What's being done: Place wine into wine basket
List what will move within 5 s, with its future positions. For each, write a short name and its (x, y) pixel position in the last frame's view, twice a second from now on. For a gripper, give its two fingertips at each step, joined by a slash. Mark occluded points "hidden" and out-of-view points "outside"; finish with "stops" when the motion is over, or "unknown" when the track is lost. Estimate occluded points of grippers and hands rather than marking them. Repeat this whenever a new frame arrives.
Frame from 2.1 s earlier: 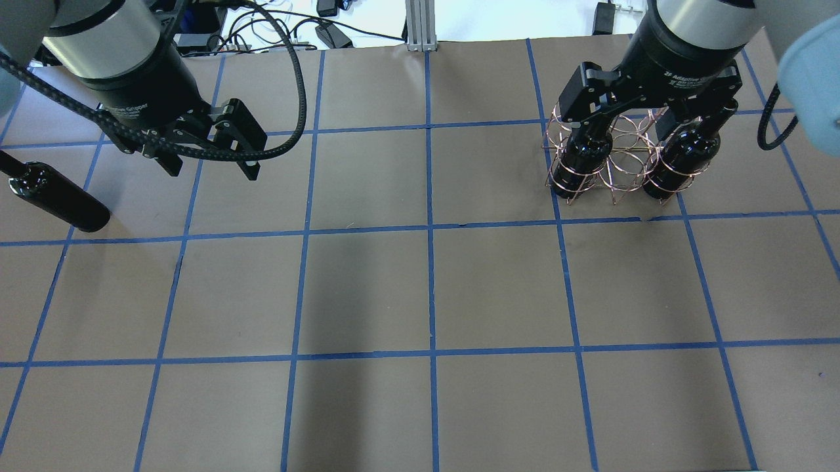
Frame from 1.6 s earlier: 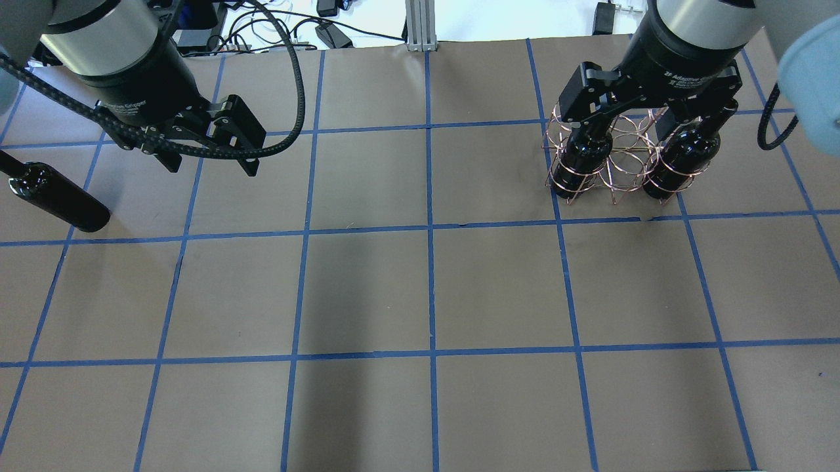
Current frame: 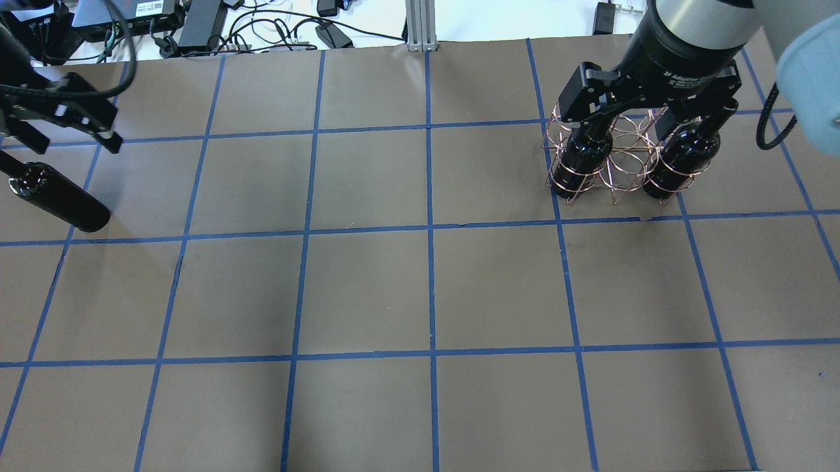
robot's left gripper: (47, 150)/(113, 149) outside/(8, 158) outside outside/(2, 143) outside/(27, 155) outside/(29, 167) outside/(32, 168) (4, 169)/(29, 169) (3, 164)/(29, 164) (11, 167)/(27, 167) (13, 155)/(30, 155)

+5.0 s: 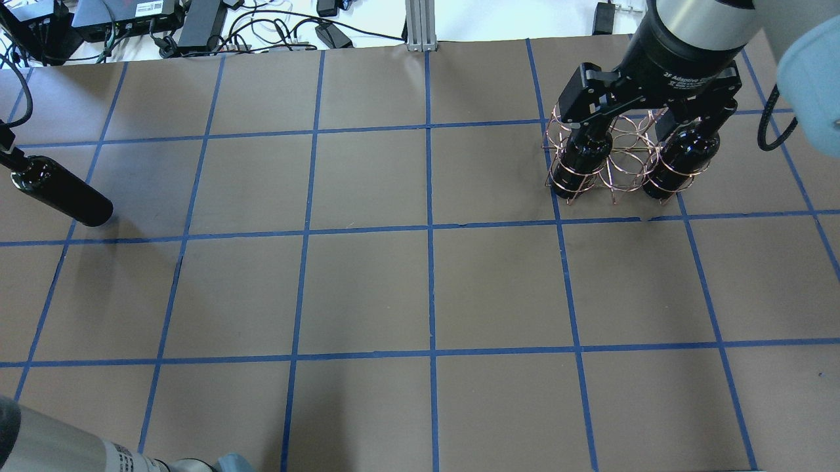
dark wine bottle: (58, 186) (114, 152) (215, 158) (305, 199) (343, 240) (355, 272) (360, 287) stops
robot's left gripper: (12, 158)/(28, 158) (63, 115)/(83, 114) (174, 121)/(196, 118) (276, 165)/(297, 161) (322, 209)/(344, 205) (334, 245)/(356, 241) (340, 259)/(362, 256) (341, 264)/(363, 261) (328, 260)/(375, 254) (281, 180)/(348, 170) (151, 125)/(220, 113)
robot's right gripper: (579, 133)/(657, 132) (578, 133)/(657, 132) (579, 133)/(657, 133) (579, 137)/(657, 135) (573, 143)/(649, 140) (573, 149)/(649, 146) (574, 150)/(650, 146) (573, 150)/(649, 146) (570, 149)/(645, 145) (555, 151)/(629, 149) (460, 173)/(532, 173)

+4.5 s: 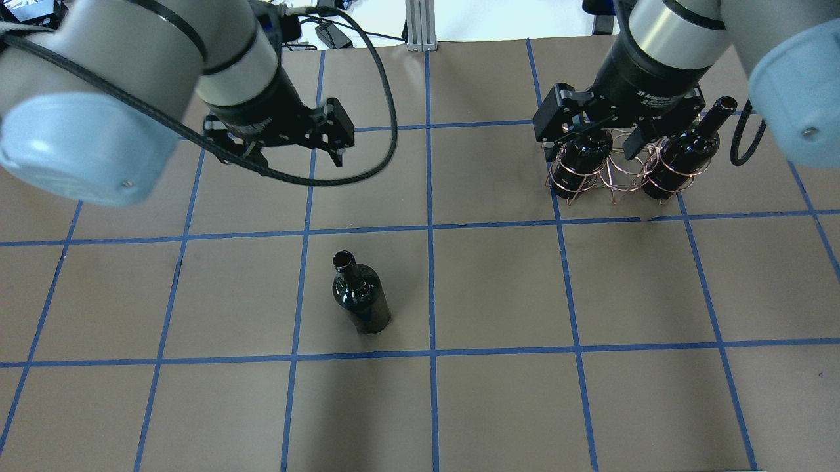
dark wine bottle: (361, 294) (361, 294) (361, 294) (361, 294) (361, 294) (361, 294) (369, 285) (437, 249) (551, 210) (643, 179) (654, 147)
robot's left gripper: (271, 172)/(338, 162) (143, 124)/(212, 113) (114, 127)/(182, 117) (116, 131)/(184, 122) (116, 132)/(184, 125) (116, 133)/(184, 125) (116, 135)/(184, 127) stops
robot's right gripper: (551, 153)/(625, 151) (450, 174)/(521, 174) (349, 207)/(416, 211) (323, 238)/(386, 245) (328, 262)/(384, 267) (339, 272)/(369, 274) (347, 266)/(368, 268) (413, 222)/(436, 223) (556, 168)/(581, 165) (683, 134)/(708, 129) (718, 85)/(742, 79)

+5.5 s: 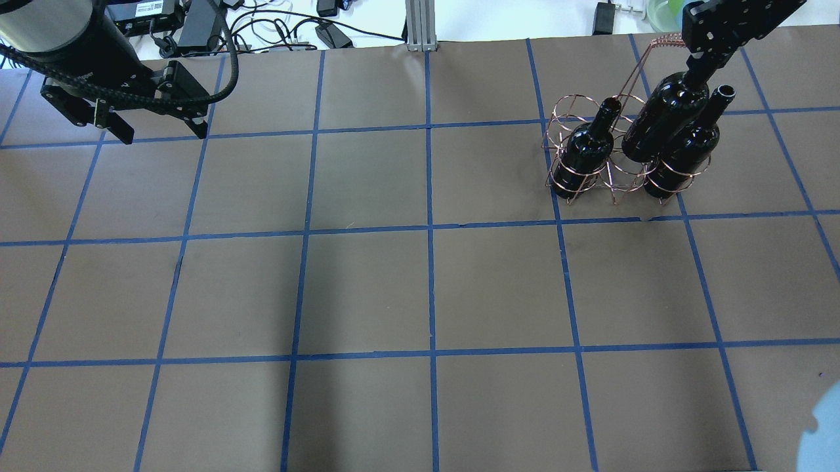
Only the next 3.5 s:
dark wine bottle: (665, 113) (657, 117) (644, 140) (637, 152) stops
robot's right gripper: (701, 61)/(724, 56) (687, 64)/(709, 59) (683, 72)/(706, 67) (669, 75)/(720, 63) (643, 85)/(702, 70) (609, 128)/(674, 119) (601, 137)/(670, 128) (598, 134)/(674, 127)

